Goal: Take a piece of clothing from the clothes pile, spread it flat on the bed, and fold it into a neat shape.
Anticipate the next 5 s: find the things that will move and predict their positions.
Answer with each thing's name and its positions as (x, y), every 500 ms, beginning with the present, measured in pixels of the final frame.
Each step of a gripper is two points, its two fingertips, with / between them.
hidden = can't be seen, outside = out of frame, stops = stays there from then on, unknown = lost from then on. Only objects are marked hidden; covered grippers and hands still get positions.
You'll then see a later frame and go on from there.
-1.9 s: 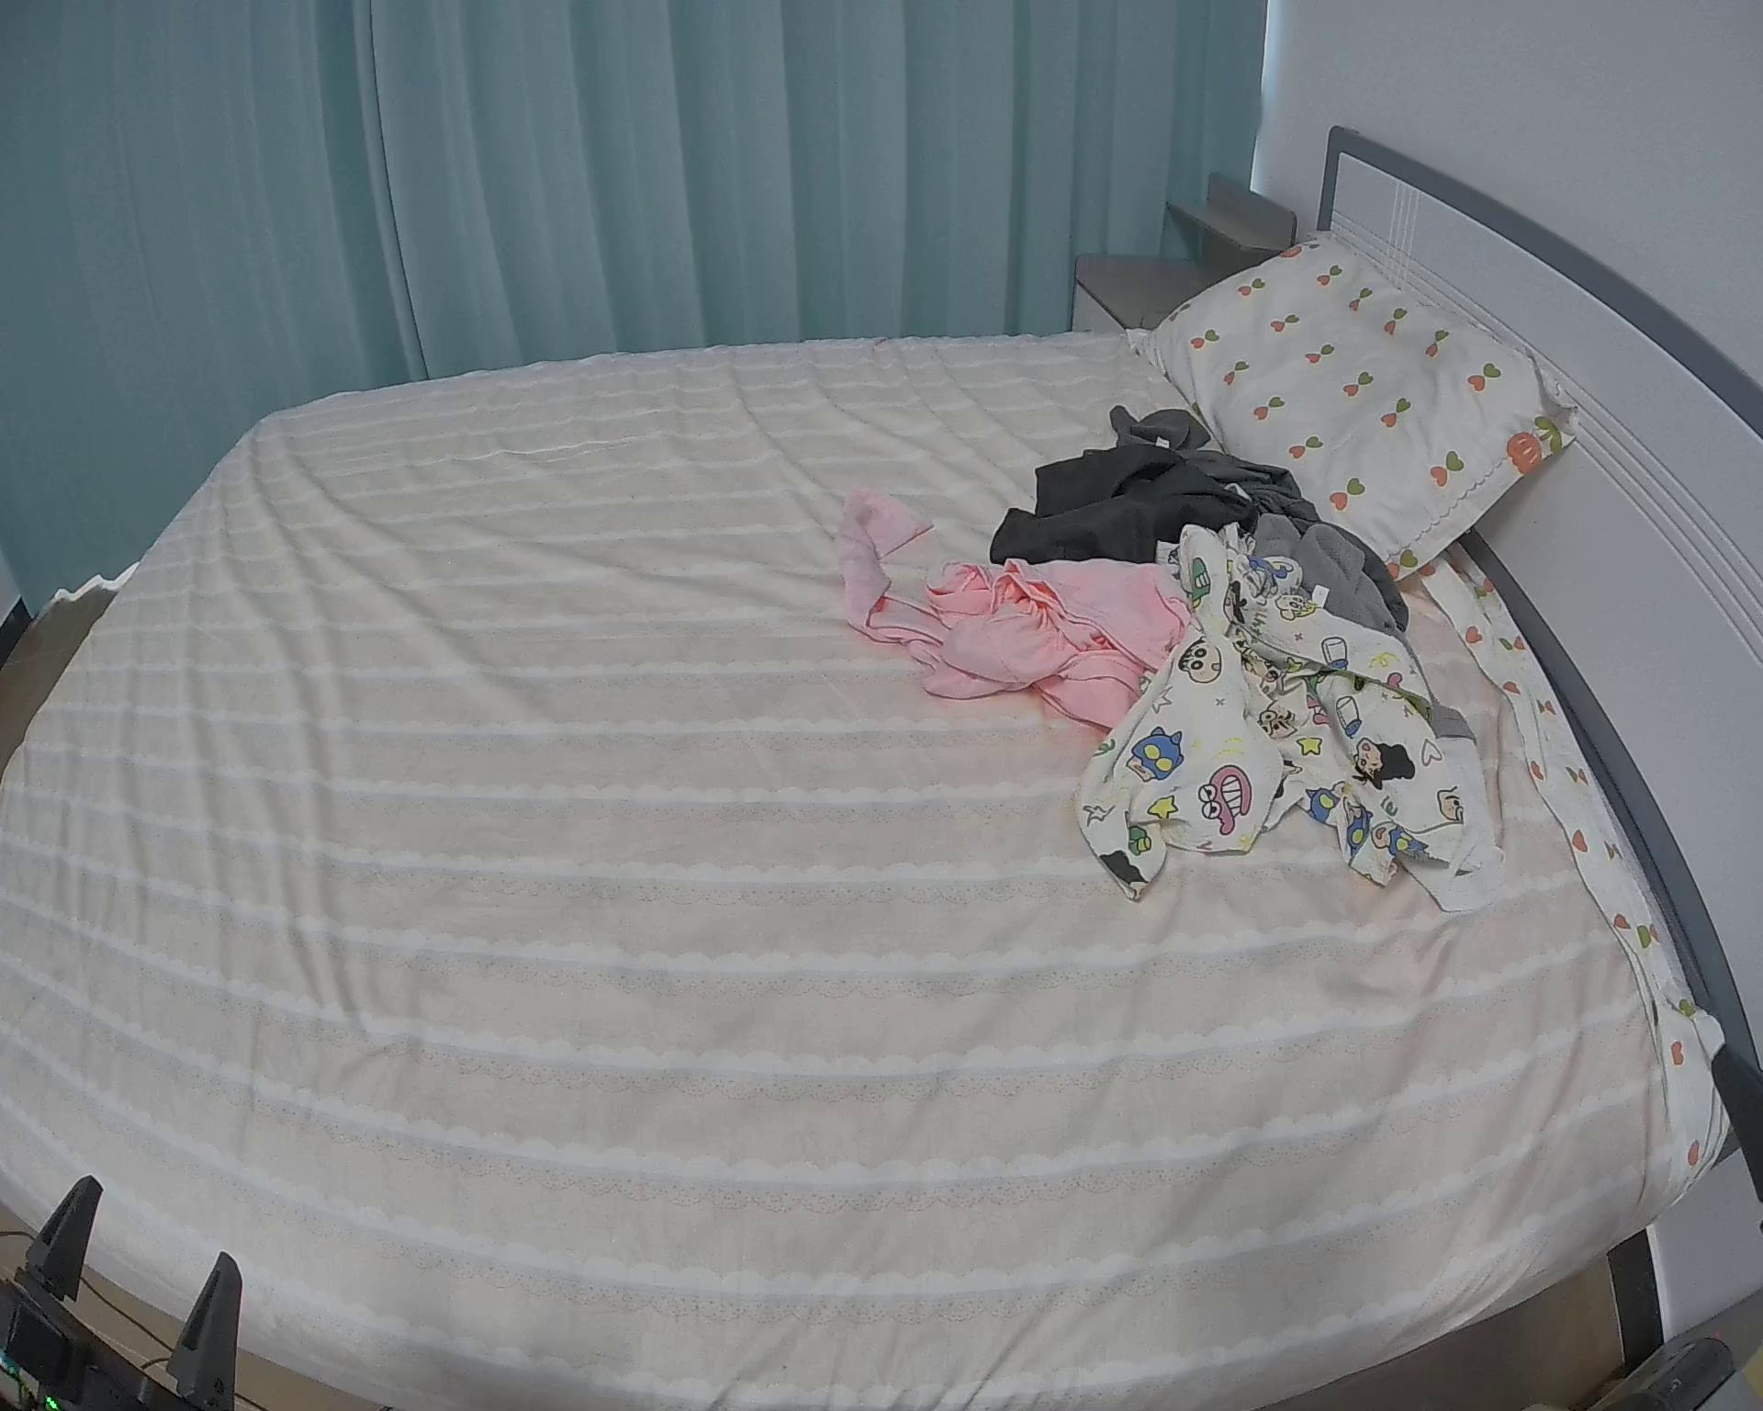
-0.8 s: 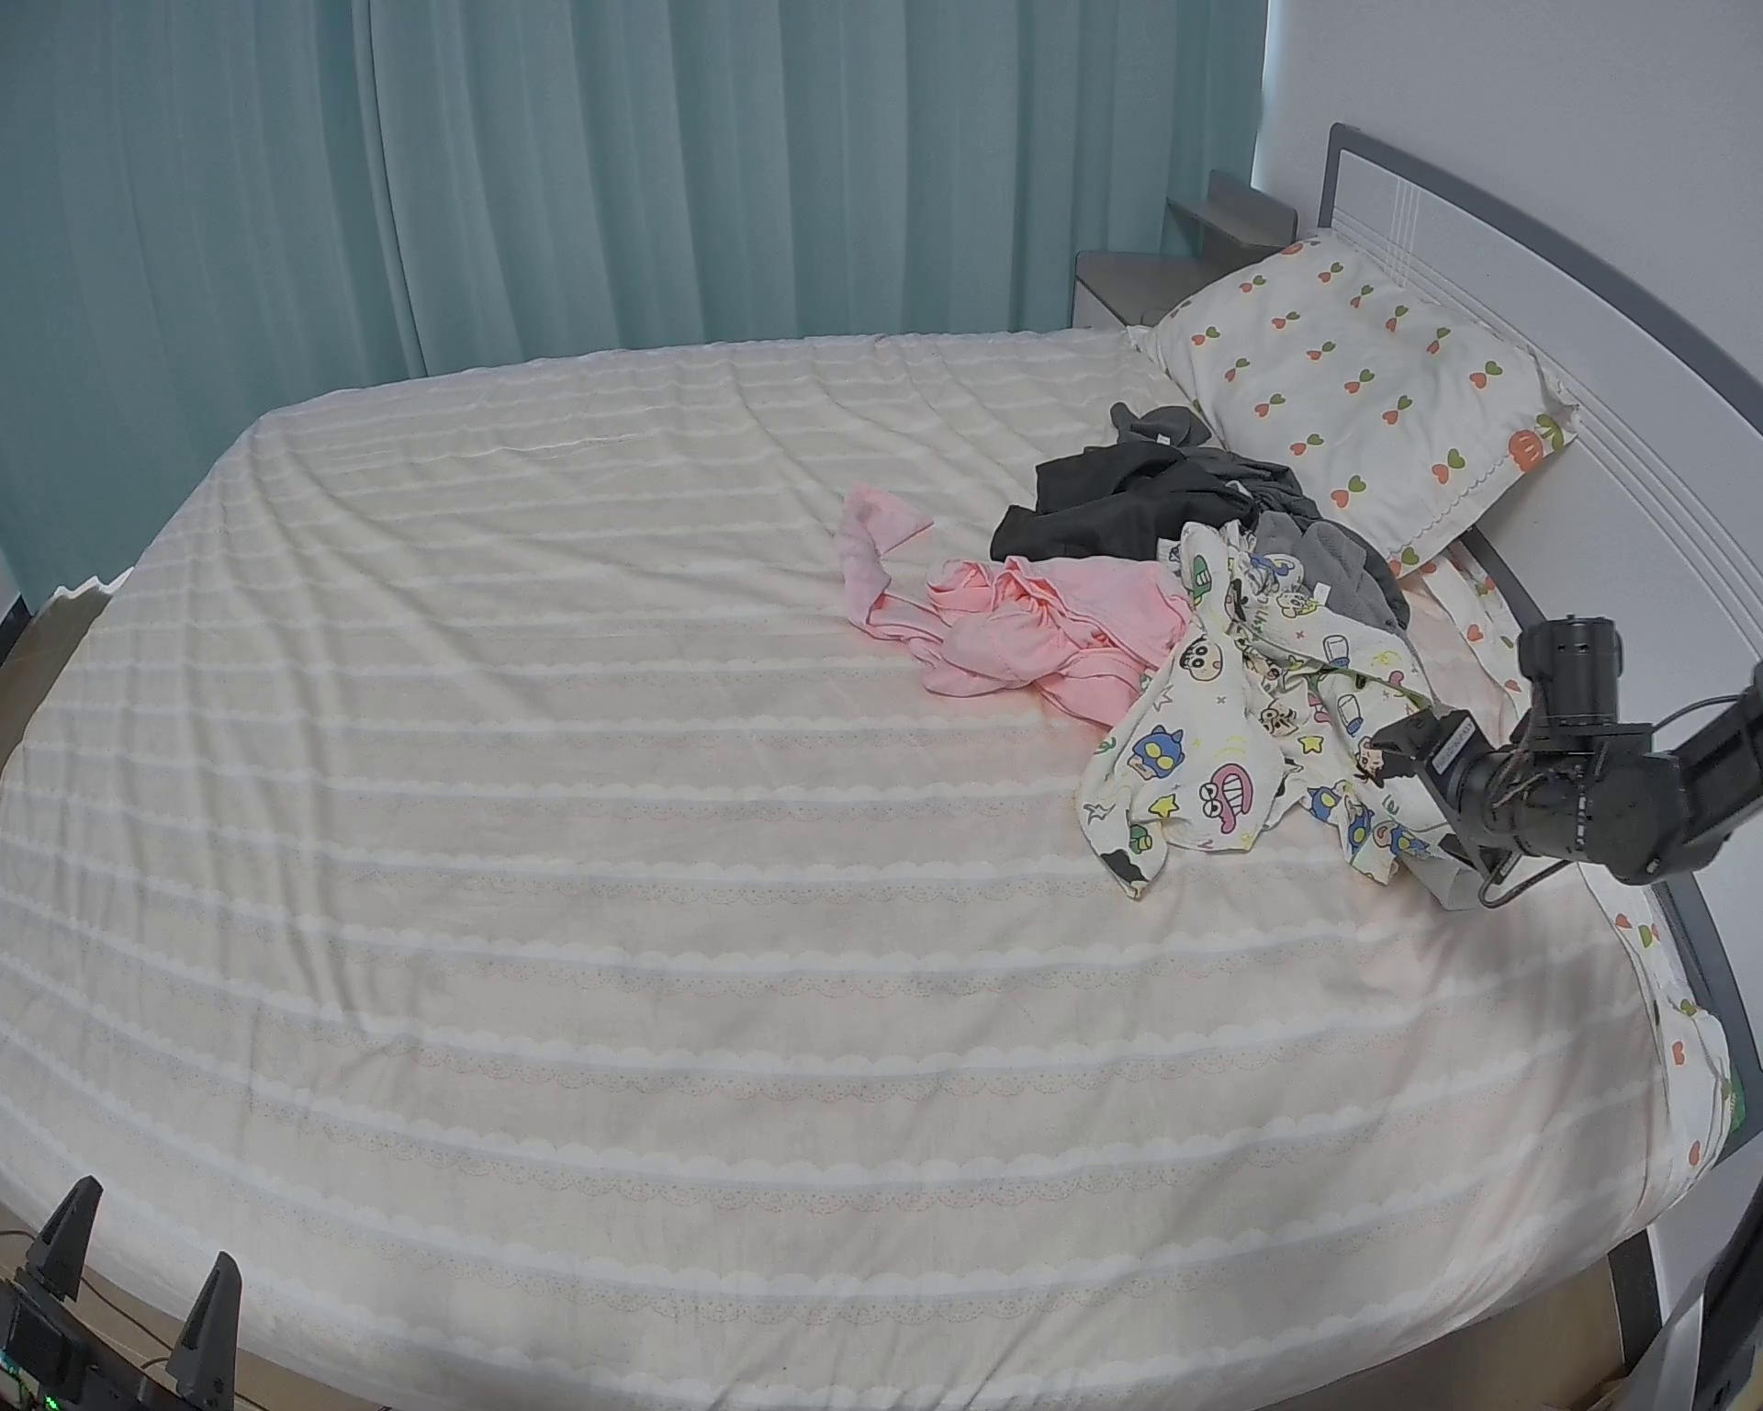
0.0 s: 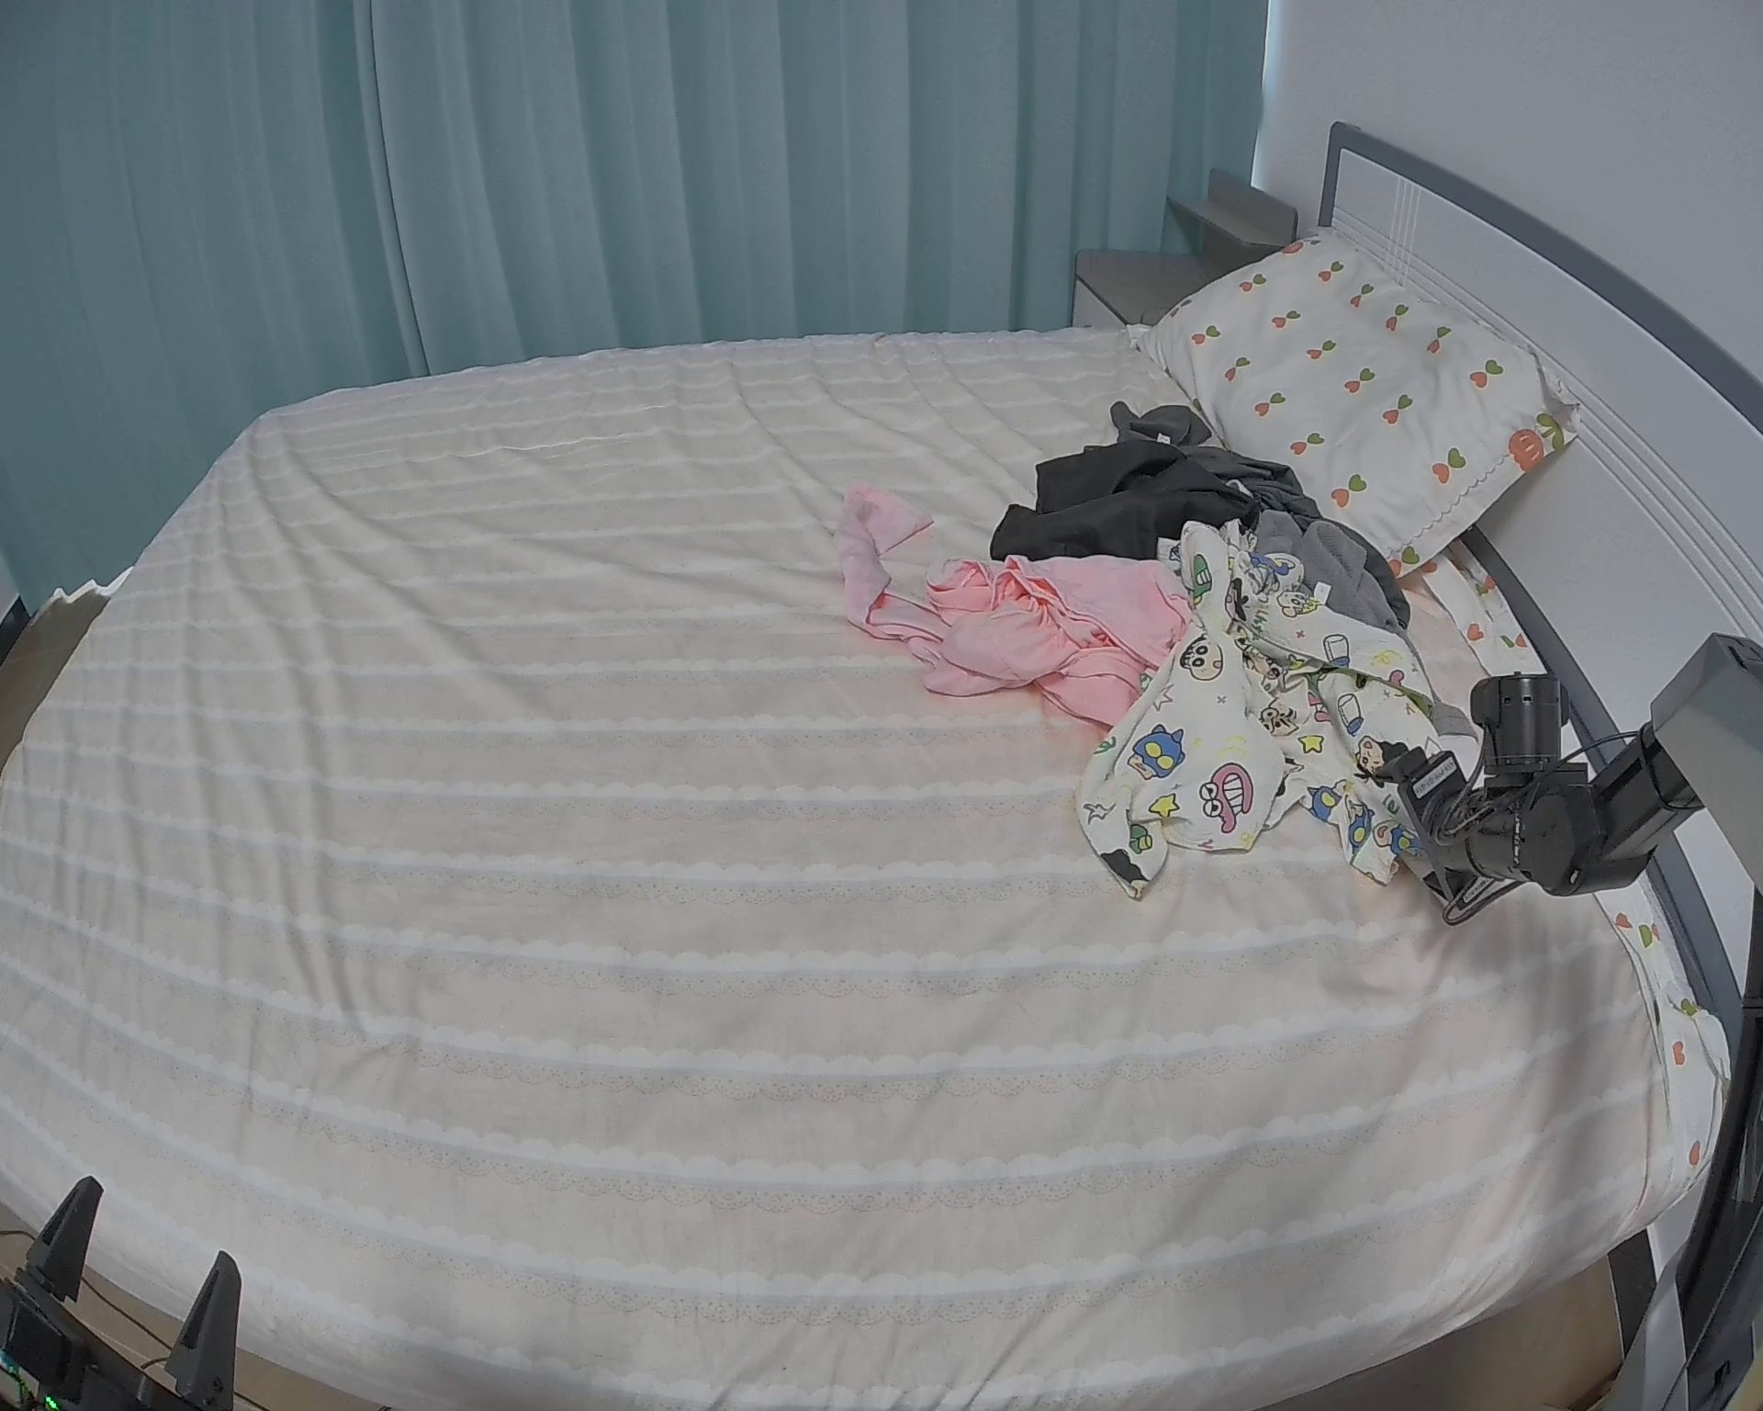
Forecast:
white cartoon-print pajama shirt: (1273, 717) (1273, 717) (1271, 718) (1270, 719) (1270, 711) (1322, 719) (1265, 705) (1249, 703) (1243, 704) (1238, 705) (1226, 721)
robot's left gripper: (97, 1183)/(223, 1254) (97, 1183)/(223, 1254) (97, 1183)/(222, 1254) (97, 1183)/(223, 1255) (60, 1138)/(175, 1219) (158, 960)/(249, 1100) (584, 982)/(705, 1140) (757, 910)/(911, 1026) (834, 897)/(978, 1003) (847, 885)/(929, 1000) (913, 851)/(981, 970)
robot's right gripper: (1381, 781)/(1426, 878) (1358, 760)/(1399, 841) (1358, 842)/(1360, 845) (1387, 818)/(1389, 822) (1450, 683)/(1451, 688) (1447, 486)/(1448, 493) (1407, 70)/(1407, 82) outside/(1319, 5) (1292, 13)/(1292, 28) (1340, 27)/(1338, 43) (1330, 21)/(1328, 38)

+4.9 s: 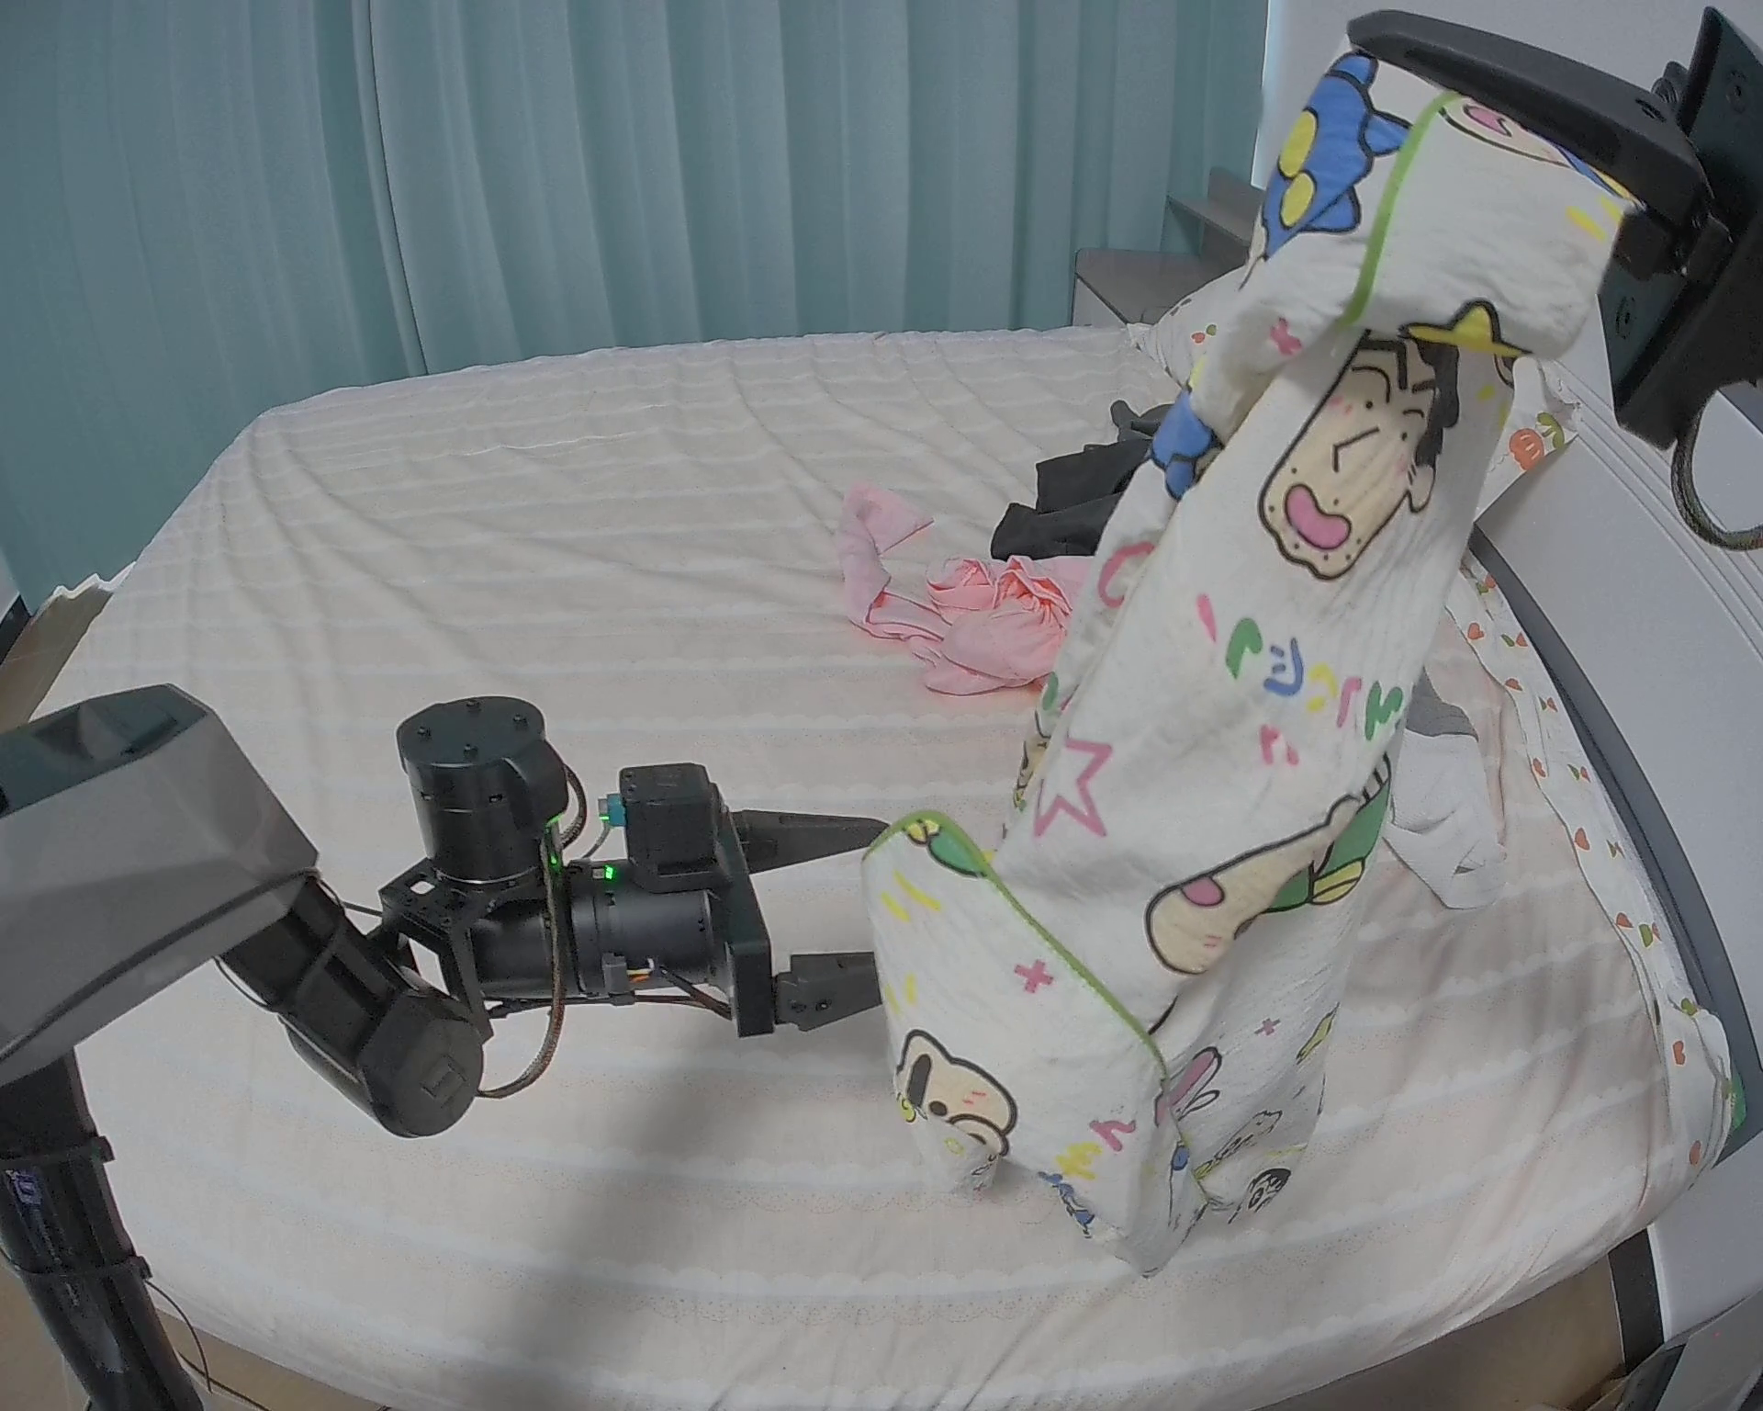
white cartoon-print pajama shirt: (1234, 717) (1193, 741) (1193, 740) (1193, 739) (1189, 772) (1176, 788) (1133, 708) (1089, 643) (1057, 648) (1041, 716) (1045, 733)
robot's left gripper: (883, 832)/(953, 947) (952, 967)/(1001, 1092) (998, 1013)/(1041, 1161) (1004, 991)/(1051, 1086) (997, 1088)/(1001, 1093) (871, 920)/(877, 923) (724, 548)/(732, 549) (619, 228)/(628, 226) (620, 428)/(628, 426) (607, 459)/(616, 457) (594, 565)/(602, 563)
robot's right gripper: (1345, 15)/(1343, 32) (1281, 62)/(1280, 79) (1273, 70)/(1272, 87) (1290, 57)/(1288, 75) (1333, 71)/(1332, 87) (1458, 272)/(1457, 284) (1510, 342)/(1510, 350) (1541, 149)/(1541, 157) (1510, 315)/(1510, 323) (1511, 353)/(1511, 361) (1536, 349)/(1536, 357)

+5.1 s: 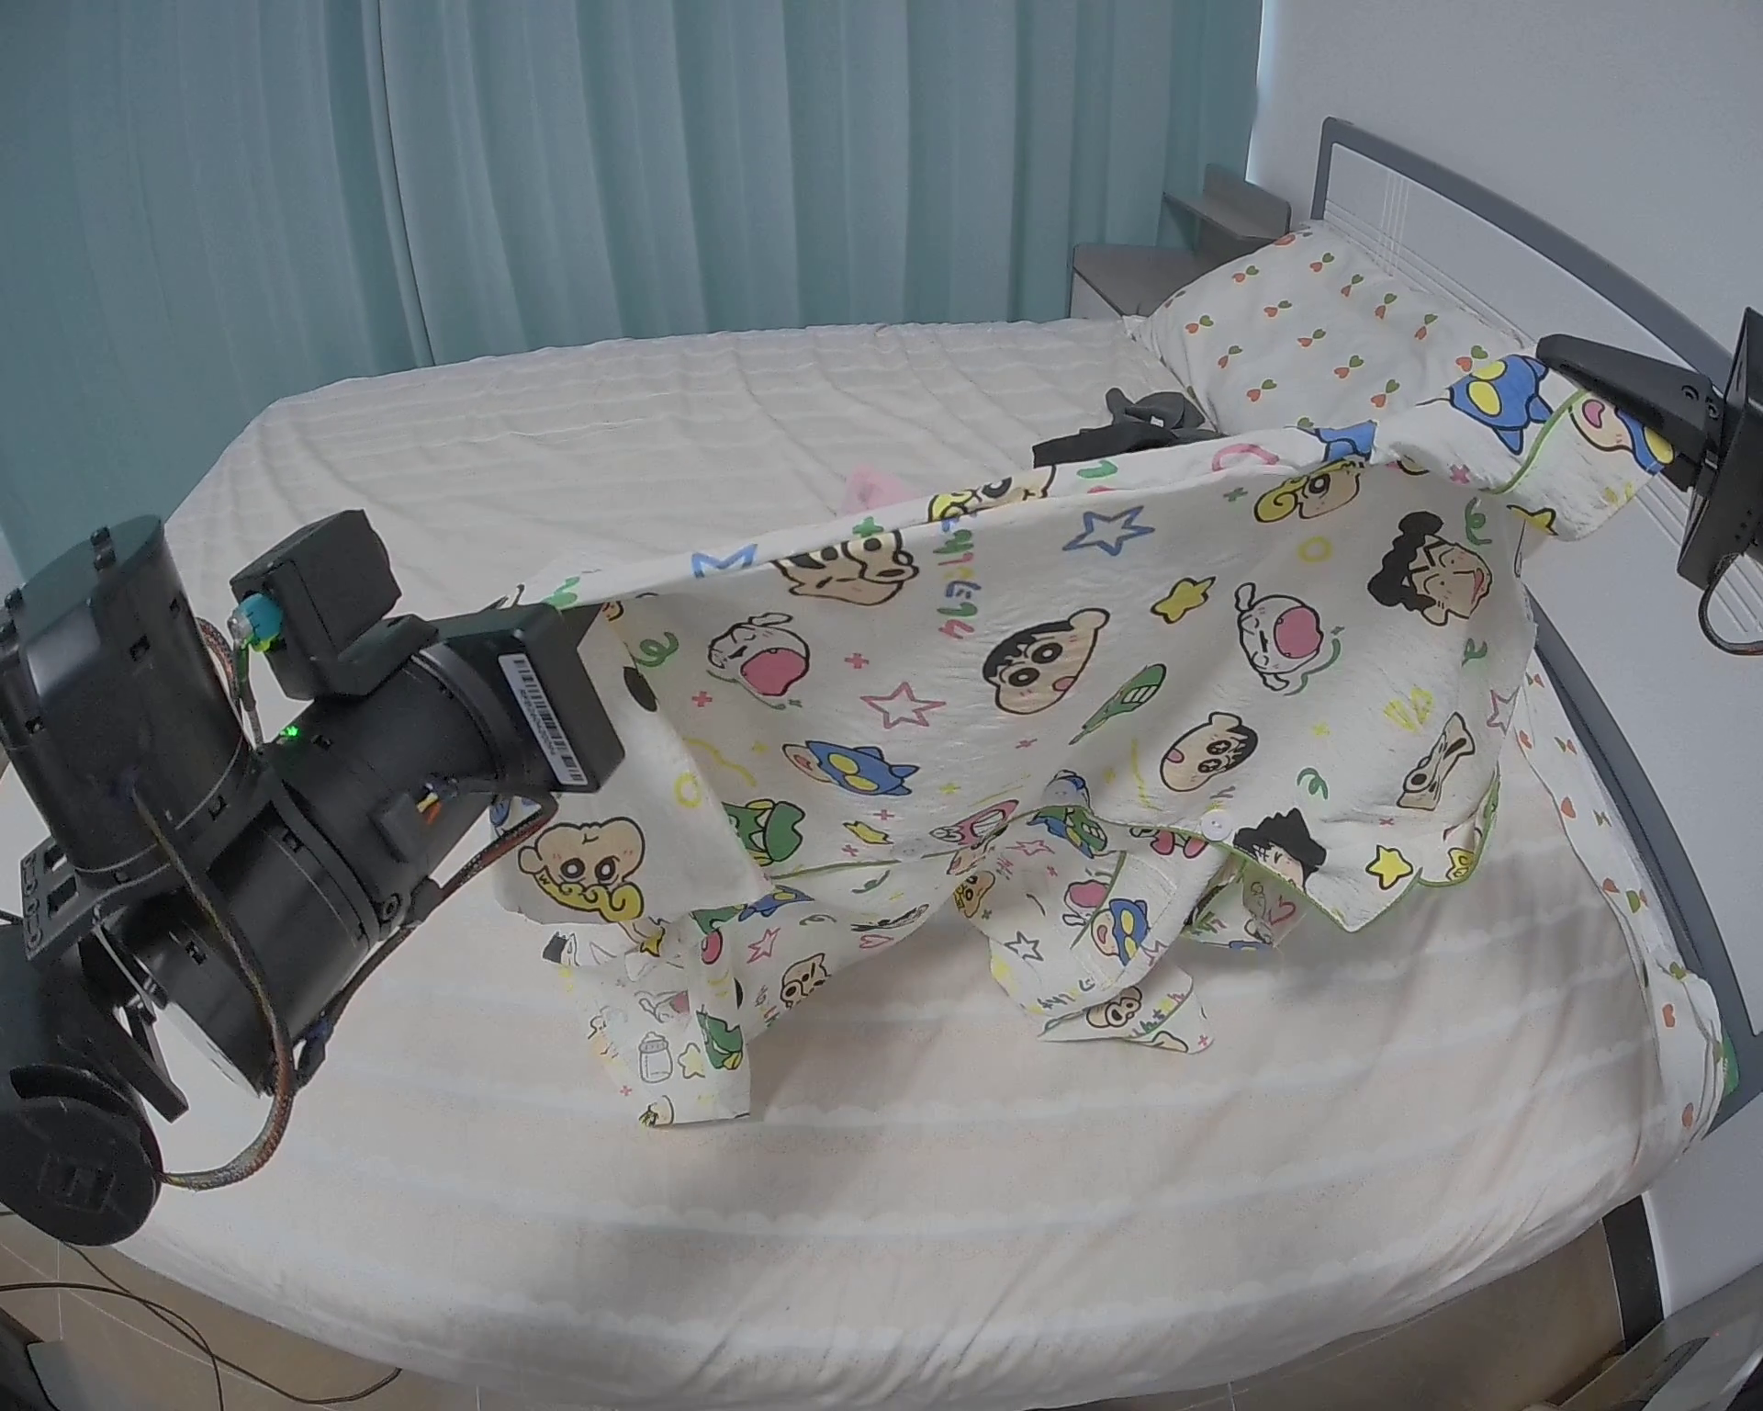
white cartoon-print pajama shirt: (1047, 736) (1011, 705) (995, 690) (974, 684) (950, 698) (944, 717) (970, 717) (957, 795) (944, 873) (936, 922) (931, 955)
robot's left gripper: (590, 571)/(599, 570) (534, 560)/(542, 558) (485, 540)/(492, 538) (415, 507)/(422, 504) (360, 470)/(367, 468) (372, 521)/(380, 519) (362, 544)/(370, 542) (308, 525)/(315, 522) (332, 698)/(339, 698) (436, 626)/(444, 625) (521, 609)/(529, 607)
robot's right gripper: (1541, 346)/(1540, 353) (1544, 345)/(1543, 353) (1544, 334)/(1544, 342) (1531, 300)/(1529, 308) (1514, 291)/(1512, 300) (1516, 349)/(1514, 358) (1651, 348)/(1646, 356) outside (1623, 415)/(1620, 421) (1476, 559)/(1477, 563) (1379, 533)/(1381, 536)

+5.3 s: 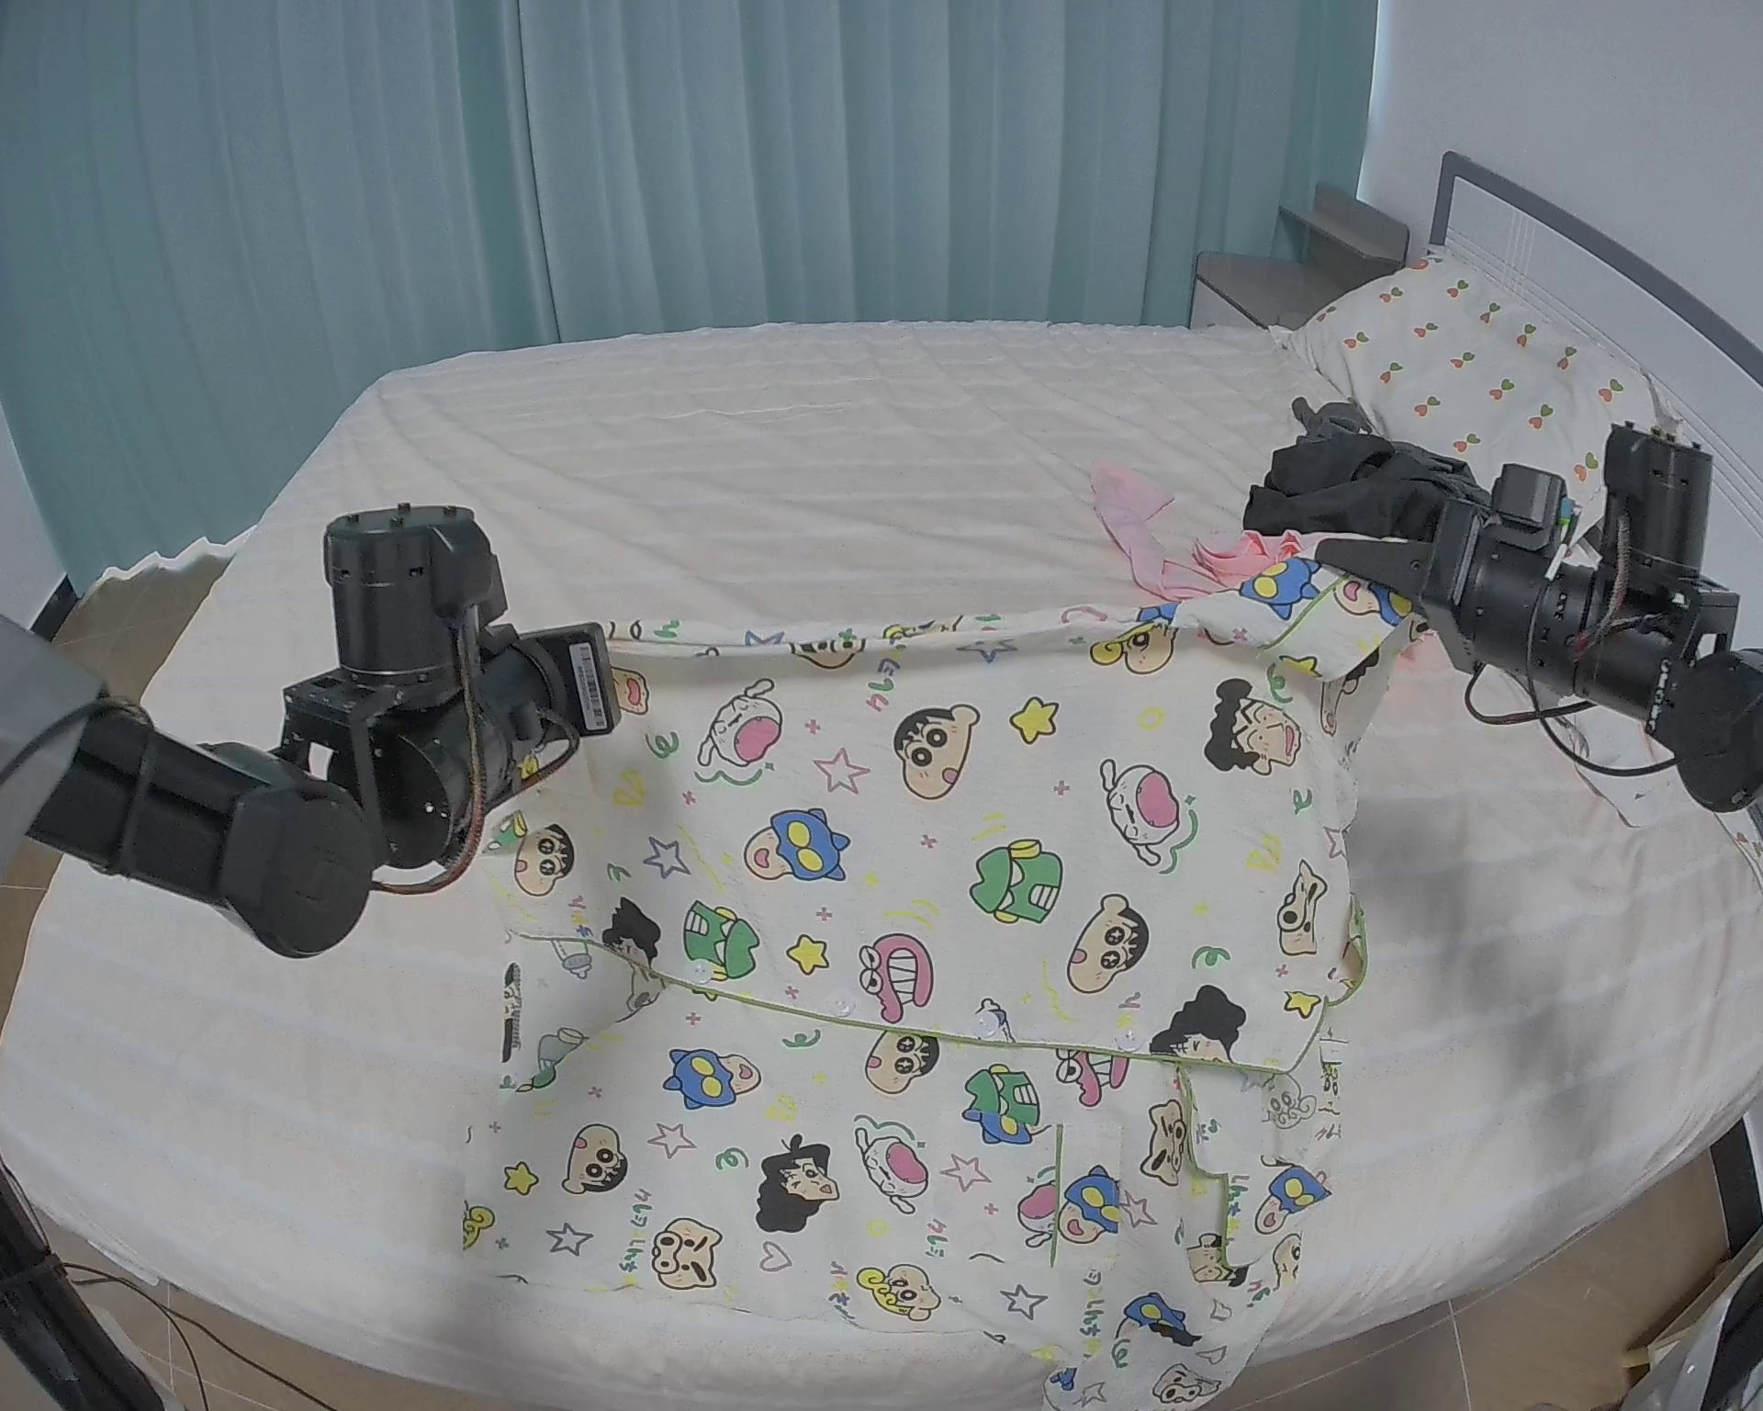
white cartoon-print pajama shirt: (928, 976) (918, 1005) (906, 1044) (901, 1055) (901, 1055) (901, 1055) (901, 1055) (901, 1055) (905, 1055) (912, 1055) (929, 1057)
robot's left gripper: (559, 651)/(566, 650) (613, 706)/(619, 704) (595, 730)/(623, 722) (500, 730)/(605, 693) (438, 748)/(542, 703) (417, 956)/(507, 871) (428, 1005)/(506, 910) (428, 1015)/(506, 921) (420, 1014)/(500, 920) (423, 1006)/(508, 915) (412, 1016)/(512, 949)
robot's right gripper: (1320, 555)/(1323, 559) (1254, 635)/(1258, 637) (1155, 650)/(1213, 688) (1182, 662)/(1245, 723) (1278, 818)/(1331, 862) (1296, 970)/(1344, 991) (1244, 1058)/(1306, 1056) (1247, 1036)/(1308, 1059) (1273, 1045)/(1287, 1052) (1334, 1007)/(1336, 1009) (1443, 927)/(1445, 929)

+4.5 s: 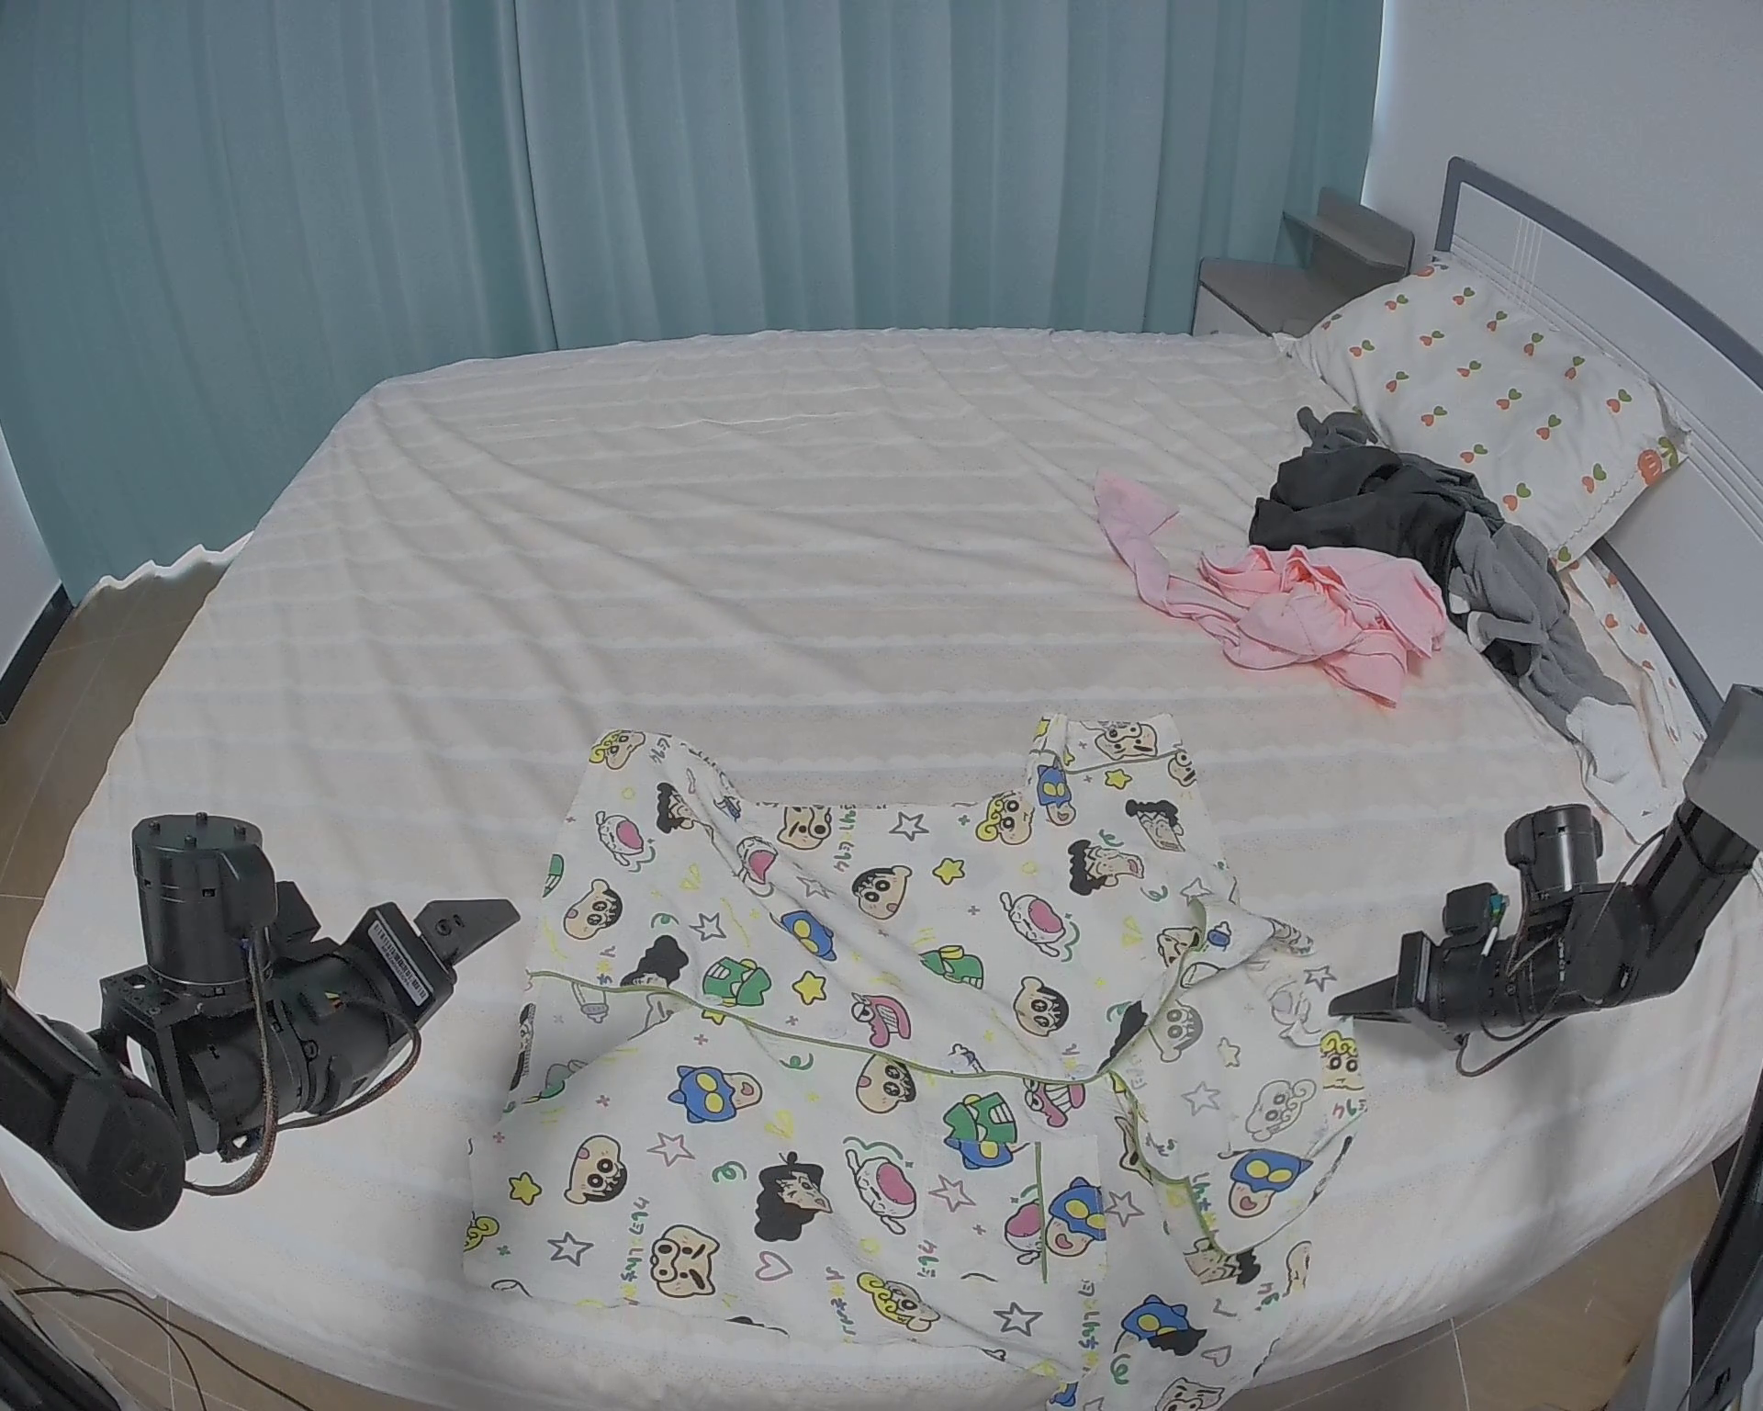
white cartoon-print pajama shirt: (912, 1055) (929, 1057) (939, 1058) (939, 1058) (956, 1052) (989, 1039) stops
robot's left gripper: (423, 1006)/(508, 915) (412, 1016)/(512, 949) (426, 1046)/(529, 985) (431, 1065)/(533, 1005) (434, 1063)/(535, 1001) (432, 1039)/(534, 975) (471, 1064)/(575, 1004) (526, 1133)/(637, 1077) (534, 1137)/(642, 1078) (587, 1117)/(613, 1100) (567, 1058)/(571, 1055)
robot's right gripper: (1334, 1007)/(1336, 1009) (1443, 927)/(1445, 929) (1439, 938)/(1446, 943) (1360, 937)/(1414, 974) (1359, 969)/(1362, 971) (1438, 915)/(1441, 917) (1410, 906)/(1470, 943) (1428, 923)/(1481, 953) (1423, 941)/(1473, 975) stops

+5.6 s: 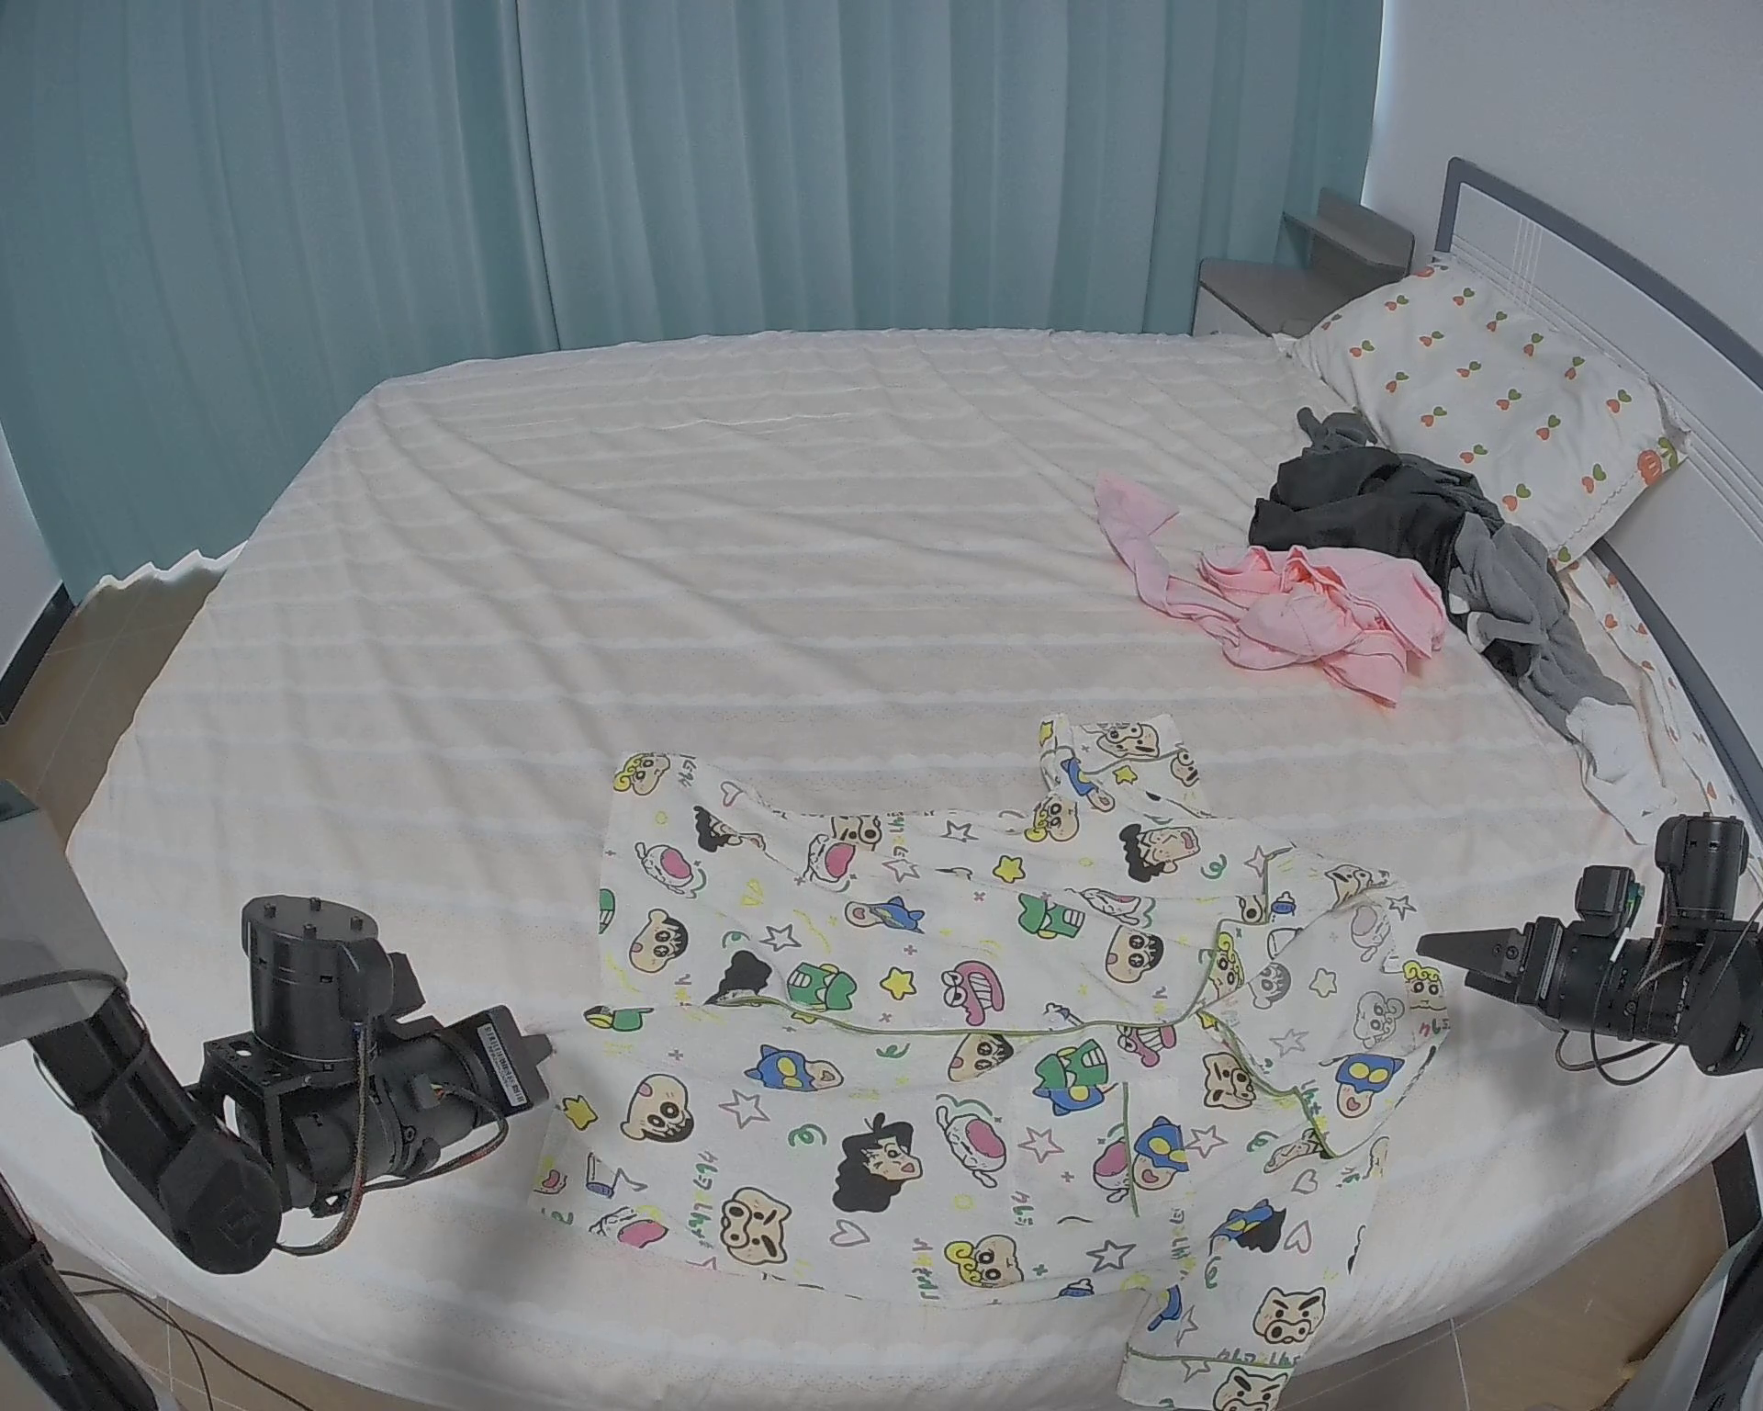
robot's left gripper: (539, 1043)/(543, 1041) (539, 999)/(562, 987) (498, 1072)/(605, 1047) (537, 1134)/(645, 1165) (557, 1154)/(663, 1193) (595, 1182)/(611, 1188) (563, 1238)/(568, 1240) (567, 1307)/(572, 1309) (521, 1307)/(624, 1332) (514, 1274)/(614, 1271) (504, 1271)/(608, 1269)
robot's right gripper: (1424, 945)/(1470, 978) (1423, 947)/(1469, 981) (1423, 950)/(1469, 984) (1423, 953)/(1469, 986) (1422, 954)/(1468, 987) (1421, 956)/(1466, 989) (1420, 960)/(1466, 992) (1420, 966)/(1466, 994) (1410, 1014)/(1462, 1028) (1397, 1096)/(1452, 1099) (1395, 1150)/(1460, 1134)

